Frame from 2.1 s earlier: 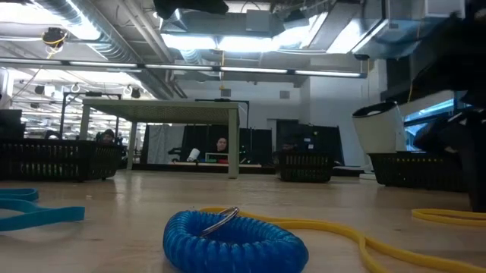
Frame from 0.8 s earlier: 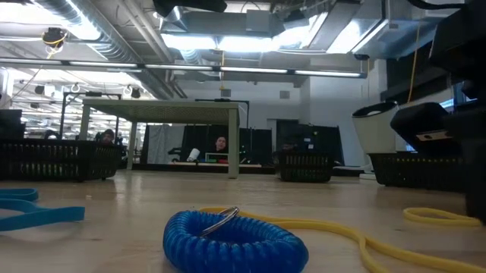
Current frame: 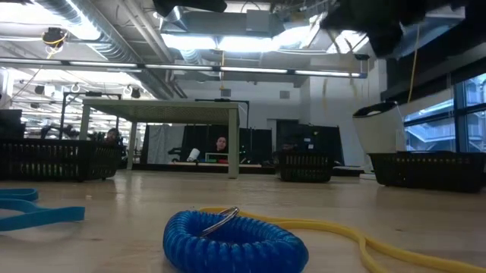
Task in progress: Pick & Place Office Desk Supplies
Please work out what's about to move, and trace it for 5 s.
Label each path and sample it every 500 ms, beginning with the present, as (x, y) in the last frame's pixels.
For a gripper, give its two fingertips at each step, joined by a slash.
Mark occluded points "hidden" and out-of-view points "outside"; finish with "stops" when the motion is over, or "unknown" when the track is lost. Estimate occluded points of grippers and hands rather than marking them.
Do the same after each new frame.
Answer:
yellow rubber band: (340, 67) (313, 11) (300, 75) (299, 133) (295, 143) (298, 145) (298, 146) hidden hidden hidden hidden
robot's left gripper: (225, 9)/outside (226, 11)/outside (228, 19)/(233, 8) (231, 33)/(238, 26) (213, 43)/(216, 31) (141, 64)/(132, 39) (79, 56)/(41, 19) (35, 65)/outside outside outside outside
robot's right gripper: (321, 30)/(321, 30) outside (280, 63)/(280, 63) (295, 120)/(295, 120) (290, 136)/(293, 136) (284, 133)/(295, 137) (291, 127)/(294, 122) (288, 106)/(292, 112) (296, 92)/(299, 102) (303, 83)/(304, 97) (300, 84)/(303, 97)

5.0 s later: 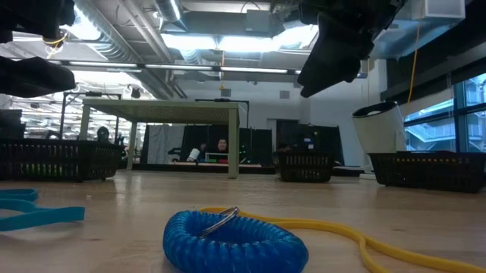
robot's left gripper: outside (4, 139)/outside (199, 28)/(199, 28) (57, 81)/(46, 77) (93, 111)/(92, 111) outside outside outside outside outside outside
robot's right gripper: (300, 84)/(303, 97) (297, 79)/(303, 96) (301, 76)/(304, 93) (299, 72)/(302, 88) (284, 53)/(289, 74) outside/(267, 6) outside outside outside outside (287, 65)/(287, 66)

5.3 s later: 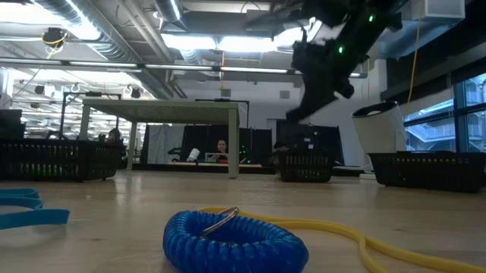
teal rubber band: (17, 195) (17, 195) (17, 195) (17, 195) (17, 195) (20, 185) (25, 172) (76, 99) hidden hidden hidden
robot's left gripper: outside outside (107, 56)/(103, 40) (52, 117)/(29, 107) (14, 168)/outside (18, 194)/outside outside (104, 95)/(104, 95) outside outside outside
robot's right gripper: (299, 118)/(299, 118) (302, 151)/(302, 151) (297, 152)/(306, 152) (276, 134)/(290, 140) (276, 127)/(288, 136) (279, 86)/(287, 97) (280, 66)/(286, 77) (280, 66)/(286, 77) (266, 46)/(271, 59) outside outside

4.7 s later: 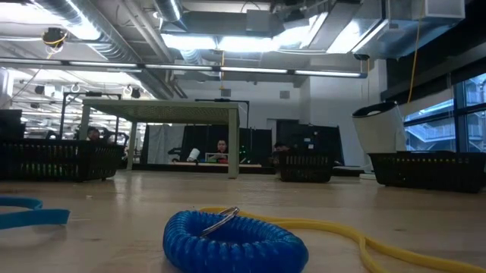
robot's left gripper: outside outside outside outside (212, 39)/(220, 28) (173, 59)/(176, 39) (13, 79)/outside outside outside outside outside
robot's right gripper: outside outside outside outside (278, 71)/(278, 71) (293, 132)/(293, 132) (292, 144)/(296, 145) (287, 144)/(299, 147) (286, 144)/(299, 147) (286, 143)/(298, 146) (286, 114)/(298, 120)

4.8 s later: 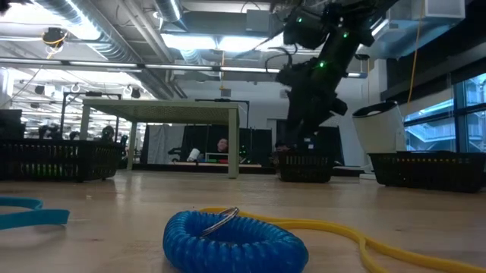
robot's left gripper: outside (142, 54)/(142, 54) outside outside outside outside outside outside outside outside outside
robot's right gripper: (288, 134)/(300, 138) (282, 91)/(291, 101) (273, 3)/(272, 31) outside outside outside outside outside outside (302, 74)/(302, 74) (302, 150)/(303, 150)

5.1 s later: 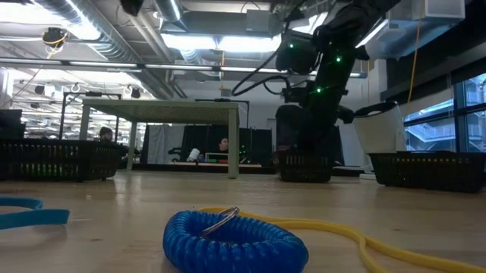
robot's left gripper: outside (80, 68)/(63, 40) outside outside outside outside outside outside outside outside outside
robot's right gripper: (303, 154)/(305, 154) (296, 151)/(308, 149) (286, 111)/(298, 112) (283, 92)/(294, 94) (280, 88)/(292, 91) (279, 88)/(291, 91) (269, 79)/(279, 87) outside/(249, 22) outside outside outside

